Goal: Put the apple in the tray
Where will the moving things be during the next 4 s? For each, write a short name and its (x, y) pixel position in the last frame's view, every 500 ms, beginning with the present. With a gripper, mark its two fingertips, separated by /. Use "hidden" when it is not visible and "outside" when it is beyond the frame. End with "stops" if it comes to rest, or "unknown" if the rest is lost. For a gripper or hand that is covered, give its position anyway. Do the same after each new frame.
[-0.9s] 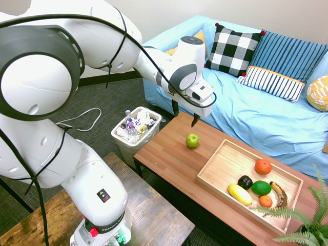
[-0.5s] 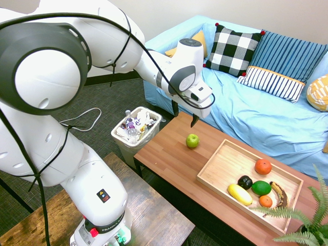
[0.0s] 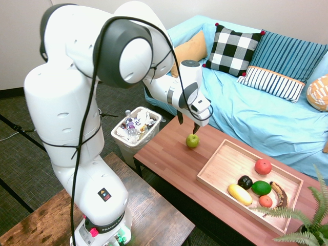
green apple: (192, 141) (192, 141) (192, 141) (192, 141) (197, 140) (218, 138) (226, 144) (229, 152) (231, 161)
gripper: (194, 132)/(183, 123) (195, 139)/(184, 130) (195, 145)/(186, 136) (194, 146)/(185, 138) (195, 145)/(186, 138) (216, 139)/(209, 131) (236, 162)/(229, 152) (232, 168)/(226, 158) (233, 169)/(226, 159)

